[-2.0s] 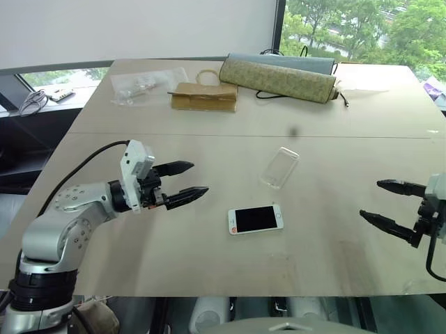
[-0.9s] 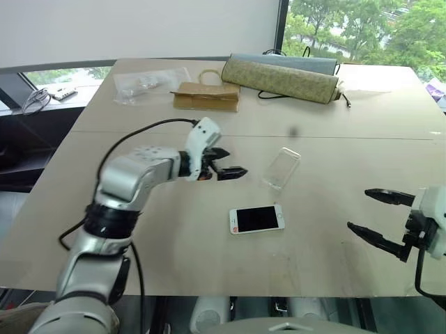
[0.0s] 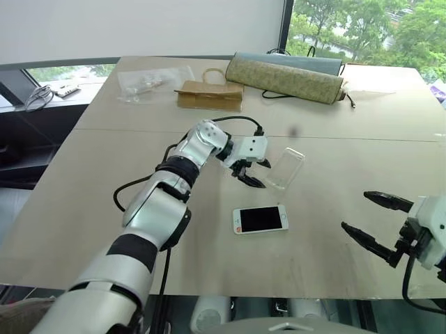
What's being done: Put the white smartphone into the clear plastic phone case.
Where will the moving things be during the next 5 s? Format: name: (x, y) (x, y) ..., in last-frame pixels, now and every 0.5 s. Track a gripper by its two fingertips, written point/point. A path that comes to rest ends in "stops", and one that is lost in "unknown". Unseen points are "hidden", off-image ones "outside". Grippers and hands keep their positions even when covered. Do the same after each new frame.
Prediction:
clear plastic phone case: (286, 168) (268, 161) (262, 160) (263, 162) (263, 164) (252, 164) (258, 164) (263, 164) (256, 162) (245, 175) (256, 184)
left gripper: (270, 167)/(266, 187) (266, 176)/(266, 181) (260, 174)/(258, 181) (256, 166)/(250, 181) (256, 161)/(246, 182) (252, 172)/(250, 174) (255, 166)/(252, 176) (259, 164)/(254, 178) (257, 169)/(255, 174) (249, 184)/(248, 186) (266, 192)/(266, 194)
right gripper: (363, 193)/(341, 223) (364, 193)/(340, 223) (359, 195)/(336, 224) (355, 198)/(332, 227) (351, 202)/(329, 232) (352, 201)/(328, 231) (350, 198)/(326, 228) (349, 196)/(325, 226) (350, 201)/(325, 230) (348, 200)/(323, 229) (344, 197)/(321, 228)

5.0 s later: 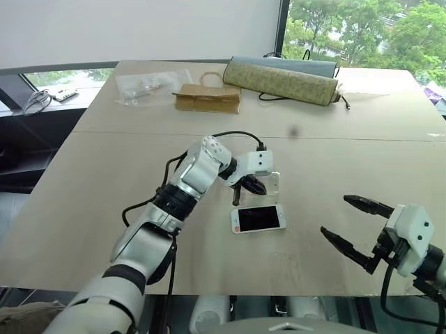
white smartphone: (259, 219) (258, 219) (258, 219) (257, 220) (257, 220) (257, 220) (262, 186) (262, 187) (264, 200) stops
clear plastic phone case: (256, 184) (258, 186) (257, 185) (256, 185) (256, 185) (256, 185) (256, 185) (256, 188) (256, 202) (257, 206) (257, 206)
left gripper: (266, 192)/(266, 194) (254, 196)/(256, 206) (232, 197)/(237, 220) (209, 198)/(218, 235) (201, 204)/(211, 239) (193, 208)/(204, 242) (200, 195)/(212, 228) (203, 190)/(216, 222) (205, 193)/(218, 224) (210, 198)/(221, 230) (211, 204)/(219, 232)
right gripper: (344, 197)/(321, 228) (327, 201)/(309, 232) (300, 203)/(290, 236) (274, 206)/(270, 239) (272, 206)/(269, 237) (270, 207)/(268, 236) (275, 174)/(272, 200) (273, 173)/(274, 199) (273, 185)/(277, 211) stops

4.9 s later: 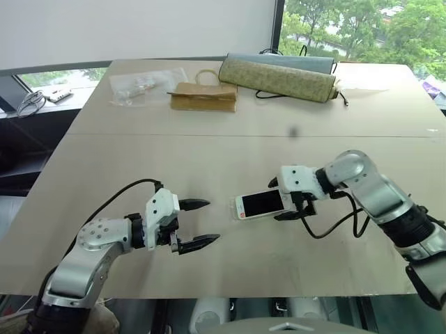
left gripper: (210, 202)/(220, 235) (214, 212)/(215, 217) (228, 216)/(228, 219) (230, 214)/(230, 216) (220, 209)/(220, 211) (242, 195)/(242, 197) (253, 196)/(253, 198) (255, 200)/(255, 202) (255, 203)/(255, 205) (252, 203)/(252, 205) (242, 192)/(242, 194)
right gripper: (268, 186)/(274, 218) (290, 188)/(289, 194) (291, 193)/(291, 195) (277, 198)/(277, 200) (275, 191)/(275, 194) (284, 191)/(284, 194) (286, 193)/(286, 195) (283, 192)/(283, 195) (279, 193)/(279, 195) (276, 192)/(276, 195) (275, 187)/(275, 189)

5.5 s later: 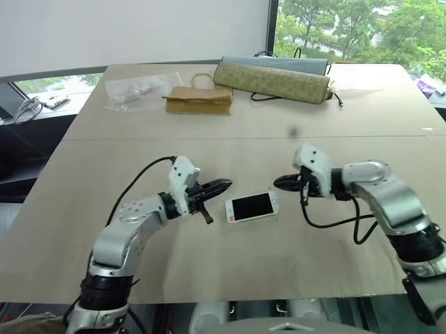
left gripper: (231, 181)/(232, 183) (217, 213)/(217, 215) (225, 212)/(225, 214) (233, 211)/(233, 213) (232, 211)/(232, 213) (242, 198)/(242, 200) (250, 197)/(250, 199) (252, 202)/(252, 204) (253, 202)/(253, 204) (257, 203)/(257, 206) (254, 206)/(254, 208)
right gripper: (274, 182)/(274, 184) (290, 195)/(290, 198) (287, 196)/(287, 198) (285, 196)/(285, 199) (280, 195)/(280, 197) (285, 185)/(285, 187) (282, 181)/(282, 183) (276, 187)/(276, 189) (274, 192)/(274, 194) (273, 200)/(273, 203) (275, 207)/(275, 209)

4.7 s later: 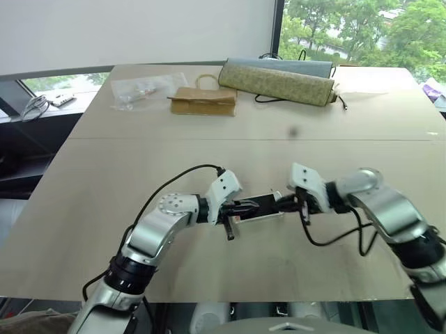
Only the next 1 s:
left gripper: (259, 205)/(259, 207) (251, 207)/(251, 209) (247, 199)/(247, 202)

